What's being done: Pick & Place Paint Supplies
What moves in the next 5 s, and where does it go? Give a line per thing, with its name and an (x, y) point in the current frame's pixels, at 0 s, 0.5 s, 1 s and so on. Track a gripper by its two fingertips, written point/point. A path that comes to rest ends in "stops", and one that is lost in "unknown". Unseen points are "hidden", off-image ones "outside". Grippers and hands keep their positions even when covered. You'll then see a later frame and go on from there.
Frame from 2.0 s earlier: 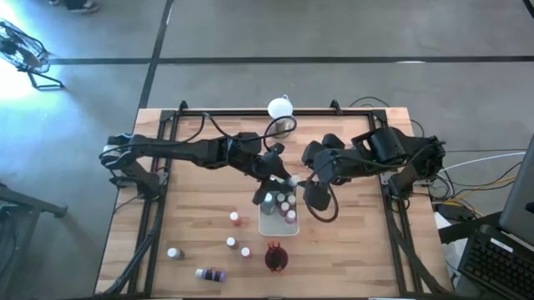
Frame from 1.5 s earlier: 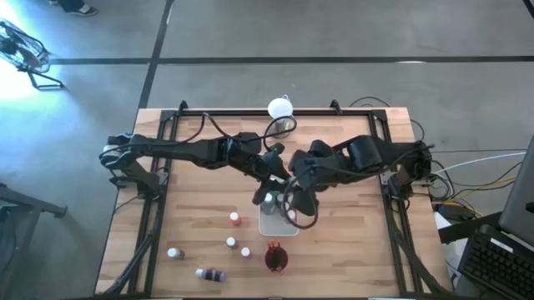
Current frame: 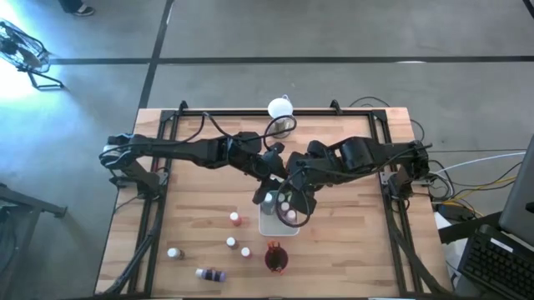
robot's left gripper: (294, 183)/(292, 190) (294, 184)/(291, 191) (293, 184)/(291, 191) (293, 184)/(291, 191) (293, 184)/(291, 191) (293, 183)/(291, 191) (282, 173)/(277, 192) (259, 153)/(259, 172) (250, 149)/(251, 169) (248, 144)/(251, 164) (248, 143)/(251, 162)
robot's right gripper: (292, 186)/(297, 172) (291, 188)/(296, 173) (291, 185)/(294, 175) (292, 186)/(295, 176) (292, 184)/(294, 178) (292, 184)/(294, 177) (294, 184)/(296, 177) (292, 191)/(294, 184) (287, 208)/(288, 201) (284, 214)/(286, 208) (279, 217)/(281, 211)

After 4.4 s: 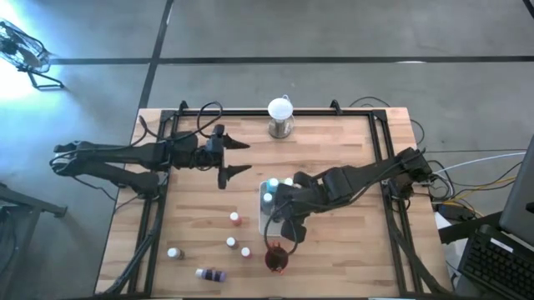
robot's left gripper: (249, 146)/(251, 166) (248, 143)/(251, 162) (248, 143)/(251, 162) (248, 143)/(251, 162) (248, 143)/(251, 162) (248, 143)/(251, 162) (248, 143)/(251, 162) (248, 143)/(251, 162) (248, 143)/(251, 162) (248, 147)/(250, 166) (226, 161)/(228, 179)
robot's right gripper: (283, 214)/(285, 207) (279, 217)/(281, 211) (279, 214)/(281, 208) (276, 217)/(277, 210) (277, 215)/(279, 209) (276, 214)/(277, 208) (277, 215)/(278, 209) (276, 217)/(278, 205) (278, 209)/(280, 200) (291, 201)/(292, 197) (313, 192)/(314, 191)

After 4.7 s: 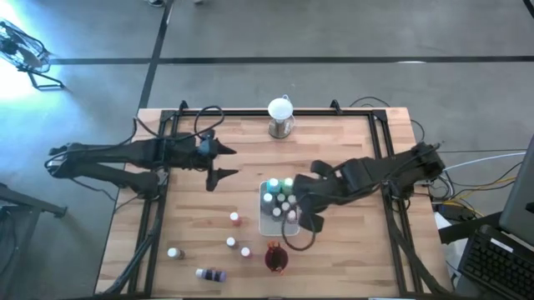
robot's left gripper: (237, 153)/(239, 171) (224, 176)/(223, 192) (217, 188)/(214, 204) (217, 193)/(213, 209) (218, 194)/(214, 210) (218, 196)/(213, 211) (219, 199)/(212, 215) (227, 207)/(220, 223) (234, 213)/(226, 228) (240, 212)/(232, 228) (240, 213)/(234, 226)
robot's right gripper: (300, 200)/(301, 197) (320, 187)/(321, 185) (327, 181)/(330, 176) (326, 176)/(330, 169) (321, 177)/(326, 169) stops

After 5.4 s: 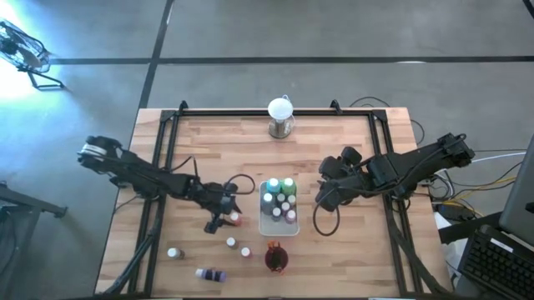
small red paint bottle with white cap: (235, 219) (236, 219) (237, 211) (246, 199) (260, 189) (275, 179) (281, 179) (284, 179) (285, 179) (286, 179) (291, 193)
robot's left gripper: (241, 213)/(235, 226) (241, 217)/(237, 227) (240, 217)/(238, 223) (241, 191)/(241, 198) (254, 176)/(255, 183) (275, 175)/(275, 182) (282, 175)/(283, 183) (285, 176)/(285, 183) (285, 175)/(285, 183) (284, 174)/(284, 185) (266, 168)/(266, 183)
robot's right gripper: (319, 181)/(326, 169) (318, 182)/(326, 169) (313, 182)/(319, 171) (288, 187)/(290, 177) (282, 185)/(283, 172) (278, 188)/(279, 173) (278, 186)/(278, 170) (278, 182)/(279, 168) (279, 179)/(279, 172) (280, 180)/(281, 172) (287, 195)/(288, 187)

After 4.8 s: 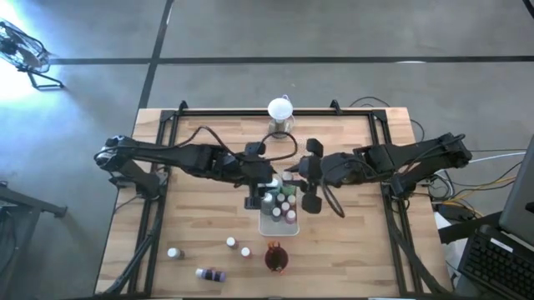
small red paint bottle with white cap: (287, 178) (296, 215) (294, 219) (293, 223) stops
robot's left gripper: (276, 173)/(275, 187) (254, 161)/(254, 175) (243, 155)/(244, 170) (243, 155)/(244, 170) (243, 154)/(244, 169) (243, 153)/(244, 168) (242, 151)/(244, 166) (242, 151)/(244, 166) (242, 151)/(244, 166) (242, 152)/(244, 166) (241, 175)/(239, 188)
robot's right gripper: (285, 181)/(285, 174) (294, 216)/(295, 208) (290, 224)/(292, 217) (290, 226)/(291, 219) (290, 224)/(291, 217) (291, 224)/(292, 218) (289, 227)/(290, 221) (287, 227)/(288, 221) (287, 228)/(289, 220) (286, 229)/(289, 218) (292, 225)/(293, 214)

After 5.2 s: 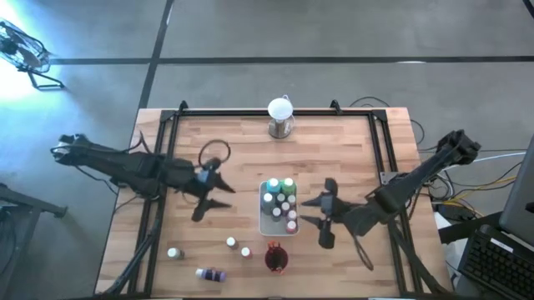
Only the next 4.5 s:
small brown paint bottle with white cap: (232, 243) (232, 243) (232, 243) (232, 243) (234, 245) (236, 249) (236, 250) (236, 252) stops
robot's left gripper: (235, 191)/(232, 204) (221, 220)/(216, 233) (219, 227)/(214, 240) (222, 231)/(217, 243) (230, 240)/(224, 252) (234, 245)/(227, 256) (237, 244)/(231, 255) (240, 250)/(233, 260) (244, 252)/(236, 263) (239, 251)/(236, 257)
robot's right gripper: (298, 216)/(300, 206) (311, 195)/(314, 183) (317, 184)/(320, 173) stops

